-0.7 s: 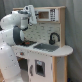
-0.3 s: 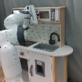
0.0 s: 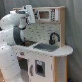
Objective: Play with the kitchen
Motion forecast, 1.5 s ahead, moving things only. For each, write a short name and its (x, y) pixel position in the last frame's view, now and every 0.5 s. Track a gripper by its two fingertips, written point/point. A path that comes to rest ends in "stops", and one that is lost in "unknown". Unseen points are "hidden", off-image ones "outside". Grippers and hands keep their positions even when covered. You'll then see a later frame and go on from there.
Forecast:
gripper: (37, 15)/(37, 15) (36, 13)/(37, 17) (36, 11)/(38, 19) (35, 12)/(37, 19)

